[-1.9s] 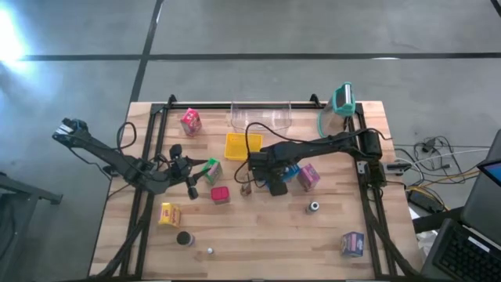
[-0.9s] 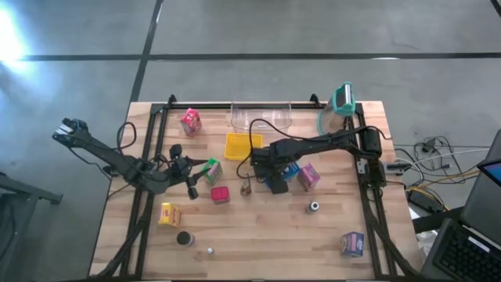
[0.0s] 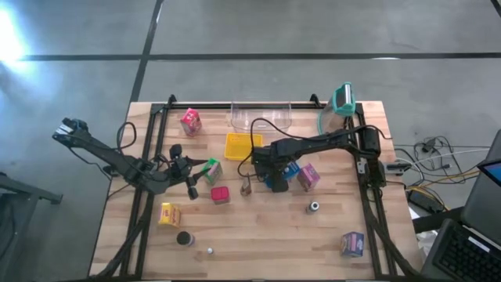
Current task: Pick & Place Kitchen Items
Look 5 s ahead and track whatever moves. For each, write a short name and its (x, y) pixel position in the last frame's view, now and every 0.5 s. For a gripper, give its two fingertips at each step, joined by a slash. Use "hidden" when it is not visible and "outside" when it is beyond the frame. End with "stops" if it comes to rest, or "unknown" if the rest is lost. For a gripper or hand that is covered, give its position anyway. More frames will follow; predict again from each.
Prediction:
small white-capped bottle: hidden hidden hidden hidden hidden (267, 205) (272, 213) (278, 223) (284, 233) (292, 231) (297, 226)
dark bottle with silver cap: (312, 208) (312, 208) (312, 208) (312, 208) (312, 208) (312, 208) (312, 208) (312, 208) (312, 208) (316, 206) (321, 203)
robot's right gripper: (270, 177)/(269, 174) (269, 176)/(269, 173) (268, 171)/(267, 168) (268, 171)/(267, 167) (266, 180)/(265, 176) (268, 203)/(267, 199) (272, 220)/(271, 216) (274, 234)/(274, 229) (281, 238)/(280, 234) (291, 234)/(289, 230) (298, 228)/(296, 223)

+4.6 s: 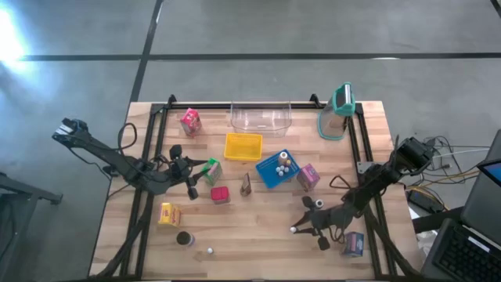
robot's right gripper: (293, 232)/(291, 229) (298, 228)/(296, 223) (294, 231)/(292, 225) (287, 221)/(286, 212) (271, 200)/(270, 195) (259, 194)/(259, 193) (259, 183)/(259, 183) (259, 178)/(259, 178) (260, 175)/(260, 175) (273, 188)/(273, 188) (274, 179)/(274, 179)

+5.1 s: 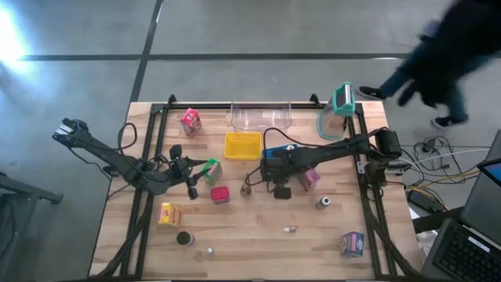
blue plastic basket: (281, 159) (280, 154) (281, 154) (281, 154) (280, 151) (281, 148) stops
tan spice bottle: (290, 151) hidden hidden (291, 148) (291, 144) stops
robot's right gripper: (273, 177)/(273, 177) (268, 169)/(268, 169) (283, 178)/(283, 178) (287, 175)/(287, 175) (283, 167)/(283, 167) (281, 163)/(281, 163) (279, 187)/(279, 187) (291, 213)/(291, 213) (296, 223)/(296, 222) (319, 206)/(322, 199) (316, 206)/(318, 198)

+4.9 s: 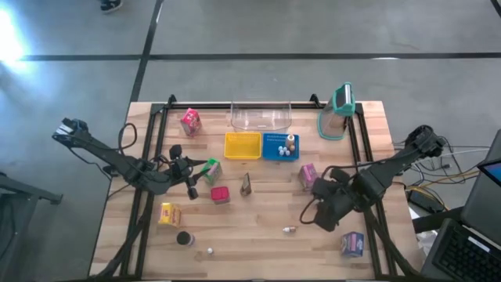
robot's left gripper: (207, 161)/(210, 168) (208, 159)/(209, 166) (212, 170)/(213, 178) (214, 174)/(216, 182) (223, 192)/(222, 206) (224, 223)/(220, 236) (212, 235)/(209, 249) (210, 240)/(207, 253) (206, 246)/(204, 259) (207, 247)/(205, 260) (211, 245)/(208, 258)
robot's right gripper: (317, 205)/(320, 197) (315, 205)/(316, 199) (312, 199)/(313, 196) (311, 197)/(312, 195) (310, 197)/(311, 194) stops

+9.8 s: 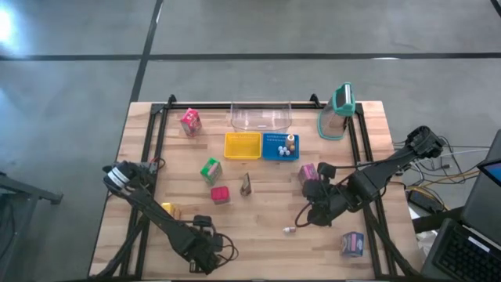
robot's left gripper: (207, 242)/(206, 249) (210, 247)/(209, 250) (214, 251)/(213, 254) (219, 249)/(219, 252) (226, 248)/(225, 251) (225, 248)/(225, 251) (227, 254)/(226, 257) (231, 254)/(230, 257) (239, 249)/(238, 252) (235, 231)/(235, 234) (236, 238)/(236, 241)

